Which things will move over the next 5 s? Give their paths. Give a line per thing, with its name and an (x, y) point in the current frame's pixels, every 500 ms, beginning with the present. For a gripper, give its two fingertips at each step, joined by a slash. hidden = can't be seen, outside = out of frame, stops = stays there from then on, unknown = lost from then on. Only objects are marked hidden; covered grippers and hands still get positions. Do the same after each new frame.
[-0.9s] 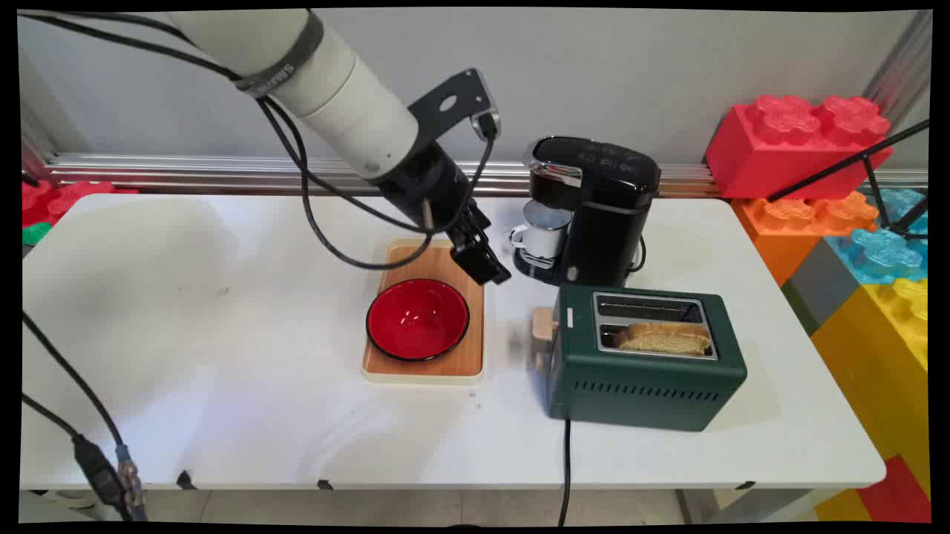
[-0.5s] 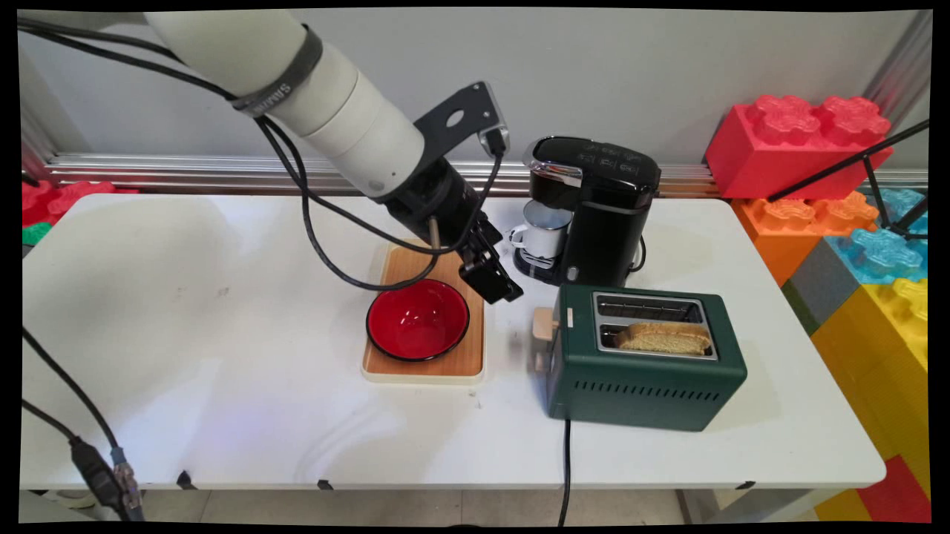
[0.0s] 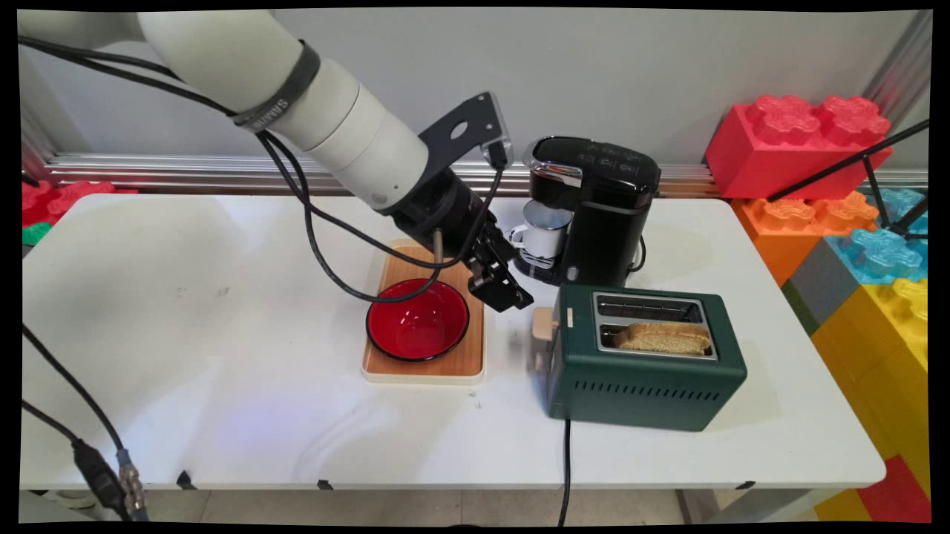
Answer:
beige toaster lever: (543, 323) (543, 323) (543, 323) (543, 323) (543, 323) (543, 324) (543, 326) (543, 328) (543, 334) (541, 341) (539, 347)
black robot gripper: (521, 307)/(531, 301) (522, 297)/(531, 291) (531, 294)/(539, 288) (545, 299)/(551, 293) (550, 306)/(556, 300) (552, 310)/(558, 305) (551, 314)/(557, 308) (551, 318)/(557, 311) (550, 324)/(556, 317) (548, 333)/(554, 327) (545, 340)/(551, 334)

